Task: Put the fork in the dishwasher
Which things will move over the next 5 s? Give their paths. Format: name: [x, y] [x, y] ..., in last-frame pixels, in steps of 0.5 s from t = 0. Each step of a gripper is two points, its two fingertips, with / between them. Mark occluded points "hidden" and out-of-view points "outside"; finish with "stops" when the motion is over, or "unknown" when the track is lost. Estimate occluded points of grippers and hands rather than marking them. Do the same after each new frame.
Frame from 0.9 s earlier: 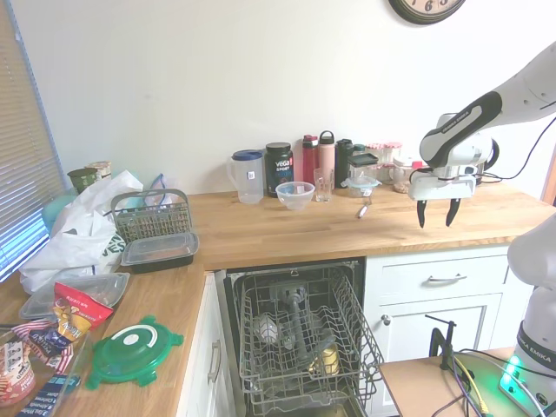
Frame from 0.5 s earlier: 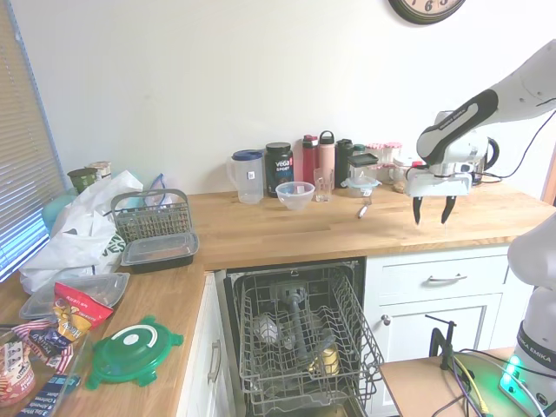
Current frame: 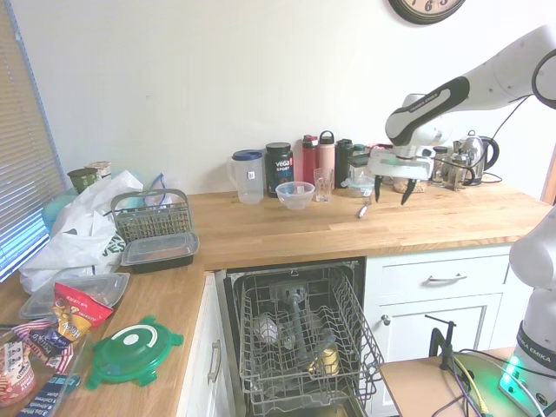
silver fork: [364, 208] [364, 208] [364, 208] [364, 208] [364, 208] [364, 208] [363, 208] [358, 207] [343, 205] [334, 218] [312, 251]
robot gripper: [377, 202]/[402, 204] [360, 193]/[385, 198] [352, 201]/[376, 204] [352, 206]/[375, 210] [354, 210]/[373, 213] [356, 212]/[369, 214] [358, 213]/[363, 214] [353, 212]/[358, 213] [340, 208]/[344, 209] [331, 221]/[337, 221] [310, 256]/[316, 255]

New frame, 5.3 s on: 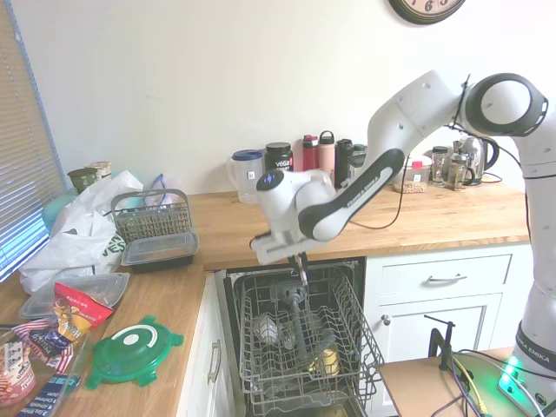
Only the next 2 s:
silver fork: [301, 269] [306, 309] stops
robot gripper: [299, 275]/[305, 273] [300, 312]/[307, 310] [305, 315]/[311, 313] [303, 313]/[310, 310] [298, 315]/[312, 308]

